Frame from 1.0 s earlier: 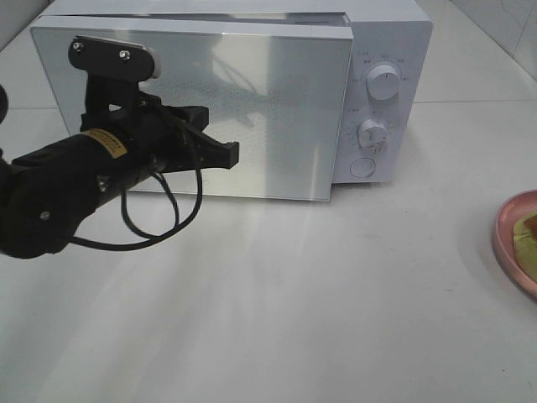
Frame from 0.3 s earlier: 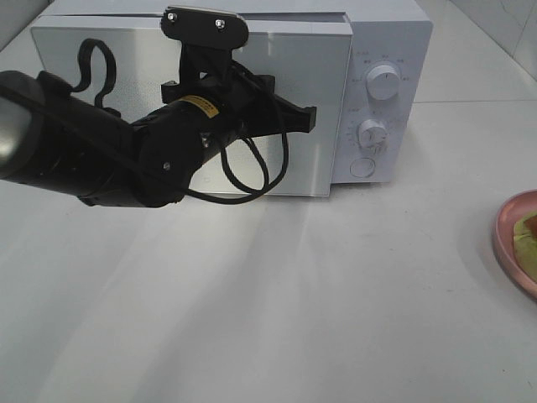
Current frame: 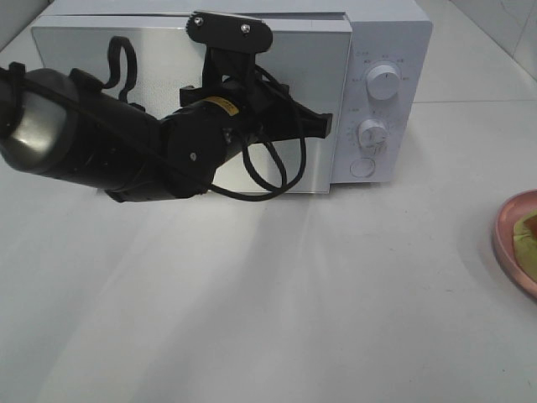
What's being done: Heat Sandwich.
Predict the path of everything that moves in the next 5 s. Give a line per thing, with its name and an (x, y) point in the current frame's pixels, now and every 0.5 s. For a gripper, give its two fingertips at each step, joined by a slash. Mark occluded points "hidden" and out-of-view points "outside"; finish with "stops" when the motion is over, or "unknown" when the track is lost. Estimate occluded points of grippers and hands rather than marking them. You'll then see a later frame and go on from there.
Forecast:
black robot gripper: (286, 90)/(276, 88) (296, 89)/(286, 87) (297, 90)/(287, 88) (308, 88)/(298, 86) (319, 121)/(306, 117) (297, 138)/(281, 132) outside outside outside outside outside

